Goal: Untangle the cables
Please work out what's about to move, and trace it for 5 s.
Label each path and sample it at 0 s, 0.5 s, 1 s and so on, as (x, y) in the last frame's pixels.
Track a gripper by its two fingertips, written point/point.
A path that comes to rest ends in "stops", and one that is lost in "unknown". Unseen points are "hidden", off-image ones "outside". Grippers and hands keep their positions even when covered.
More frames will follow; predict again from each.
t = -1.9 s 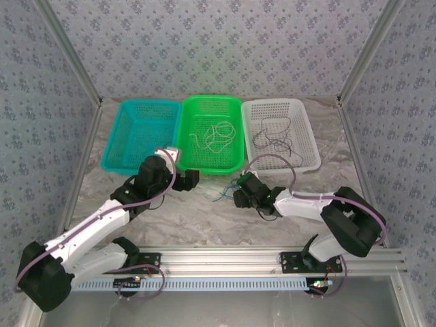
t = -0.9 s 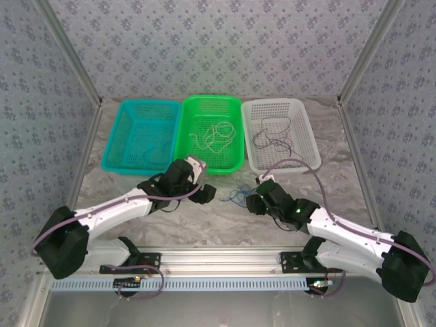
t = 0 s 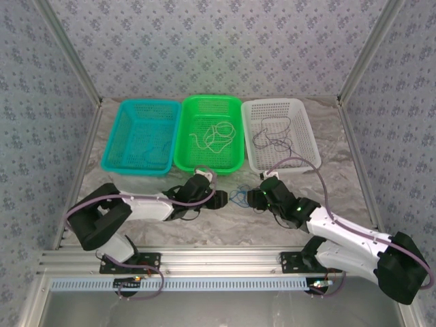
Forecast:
blue cable: (239, 196) (239, 196) (240, 195) (232, 199) (224, 195) (210, 176) (197, 158) (180, 144) (152, 149) stops
white cable: (251, 198) (251, 198) (250, 201) (249, 205) (249, 206) hidden hidden hidden hidden hidden (251, 211)
blue cable: (245, 196) (245, 196) (247, 200) (248, 206) (249, 207) (248, 208) (246, 209) (245, 210) (247, 211) stops
black cable: (260, 202) (260, 202) hidden hidden (262, 207) hidden hidden hidden hidden hidden (263, 211)
robot's left gripper: (216, 197)/(226, 197) (223, 197)/(223, 197) (226, 189)/(226, 189) (215, 193)/(215, 193) (209, 186)/(209, 186) (215, 183)/(215, 183) (195, 163)/(195, 163) (144, 137)/(144, 137) (130, 147)/(132, 146) (128, 147)/(148, 140) (181, 166)/(200, 171)
robot's right gripper: (251, 194)/(263, 193) (249, 195)/(265, 193) (245, 198)/(264, 193) (241, 194)/(261, 188) (237, 195)/(256, 188) (233, 191)/(252, 186) (241, 201)/(256, 199) (241, 204)/(257, 202) (242, 206)/(258, 203) (249, 200)/(255, 199) (254, 198)/(264, 197)

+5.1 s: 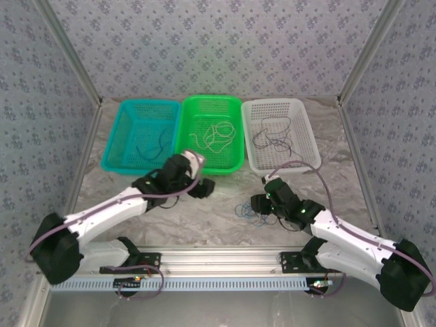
white cable: (251, 211) (250, 210) (248, 209) (242, 198) (234, 180) (228, 163) (223, 157) (222, 156) (222, 152) (218, 146) (208, 137)
robot's left gripper: (194, 174)/(212, 182) (223, 189)/(233, 199) (231, 198)/(231, 199) (235, 180)/(235, 180) (228, 165)/(228, 165) (217, 140)/(217, 140) (212, 138)/(212, 138) (214, 139)/(214, 139) (216, 141)/(216, 141) (205, 139)/(205, 139) (193, 130)/(193, 130)
robot's right gripper: (254, 199)/(264, 198) (254, 199)/(267, 198) (256, 199)/(269, 199) (240, 204)/(259, 200) (238, 200)/(254, 198) (245, 203)/(255, 203) (246, 194)/(264, 192) (236, 183)/(255, 176) (214, 184)/(231, 171) (231, 166)/(234, 165) (223, 136)/(224, 136)

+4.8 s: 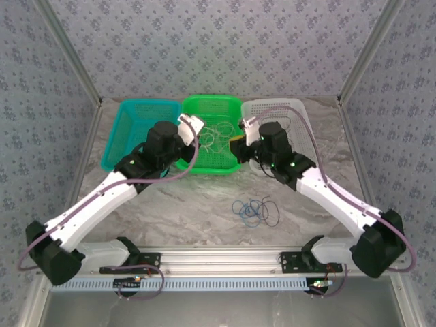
white cable: (210, 142) (206, 131) (203, 120) (203, 113) (206, 113) (208, 111) (199, 105) (211, 102) (206, 141) (207, 145) (208, 147)
robot's left gripper: (195, 132)/(195, 132) (193, 128)/(193, 128) (189, 88)/(189, 88) (193, 81)/(193, 81) (199, 85)/(199, 85) (200, 85)/(200, 85) (186, 81)/(186, 81) (200, 89)/(200, 89) (197, 110)/(205, 112) (199, 120)/(220, 128) (198, 139)/(219, 148)
robot's right gripper: (230, 142)/(232, 141) (217, 131)/(220, 130) (220, 150)/(227, 147) (226, 157)/(235, 154) (209, 180)/(222, 168) (191, 168)/(202, 157) (191, 162)/(191, 161) (214, 141)/(215, 141) (213, 145)/(231, 140) (243, 173)/(259, 168) (248, 206)/(261, 202)

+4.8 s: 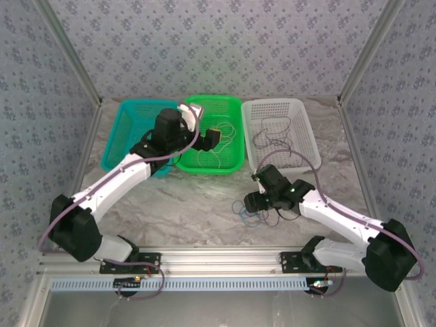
blue cable: (249, 213) (249, 210) (249, 201) (235, 193) (231, 191) (230, 185) (229, 183) (228, 182) (226, 180) (228, 183) (245, 184)
robot's left gripper: (196, 123)/(218, 132) (192, 147)/(213, 155) (190, 151)/(210, 158) (211, 158)/(225, 168) (222, 166)/(234, 181) (228, 168)/(240, 182) (230, 167)/(239, 176) (208, 164)/(214, 167) (197, 158)/(203, 160) (173, 161)/(179, 162) (167, 154)/(174, 155)
robot's right gripper: (249, 203)/(264, 199) (250, 204)/(252, 203) (248, 185)/(249, 185) (238, 178)/(239, 177) (234, 176)/(234, 176) (229, 172)/(229, 171) (228, 172)/(228, 172) (243, 176)/(243, 175) (251, 184)/(251, 184) (259, 174)/(260, 174) (247, 171)/(248, 171)

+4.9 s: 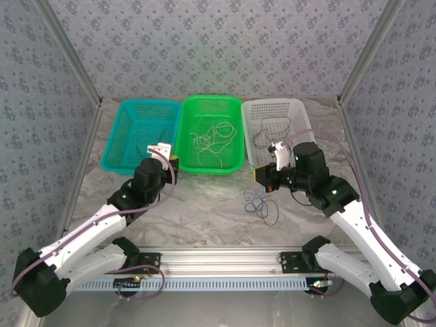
blue cable: (253, 192) (213, 151) (167, 127) (147, 129) (147, 139) stops
robot's left gripper: (168, 156)/(174, 157) (127, 148)/(150, 144) (111, 167)/(134, 155) (112, 172)/(134, 159) (118, 171)/(140, 160) (156, 171)/(179, 171) (186, 162)/(208, 169) (187, 162)/(209, 170) (178, 161)/(201, 169) (178, 162)/(201, 170) (179, 164)/(203, 173)
robot's right gripper: (253, 172)/(253, 172) (220, 128)/(220, 127) (165, 88)/(165, 88) (150, 103)/(157, 105) (150, 117)/(162, 119) (239, 168)/(253, 166) (277, 206)/(290, 209) (272, 215)/(287, 218) (271, 214)/(284, 216) (278, 214)/(278, 214) (271, 204)/(272, 204)

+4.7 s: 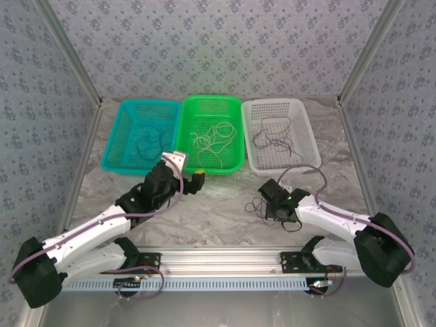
black cable: (262, 210) (254, 202) (246, 194) (240, 193) (236, 195) (238, 195) (239, 192) (231, 183) (230, 184) (235, 181) (237, 180)
robot's left gripper: (177, 163)/(201, 171) (185, 165)/(207, 175) (216, 169)/(230, 182) (230, 176)/(240, 188) (237, 182)/(238, 183) (241, 175)/(241, 175) (235, 170)/(236, 170) (225, 168)/(225, 168) (226, 166)/(226, 167) (228, 164)/(229, 164) (232, 166)/(232, 166)
robot's right gripper: (277, 213)/(277, 213) (268, 198)/(268, 198) (257, 188)/(258, 188) (248, 186)/(249, 186) (246, 187)/(248, 186) (245, 183)/(262, 179) (260, 185)/(271, 184) (262, 186)/(278, 186) (249, 187)/(266, 183) (244, 183)/(261, 178) (243, 175)/(257, 172)

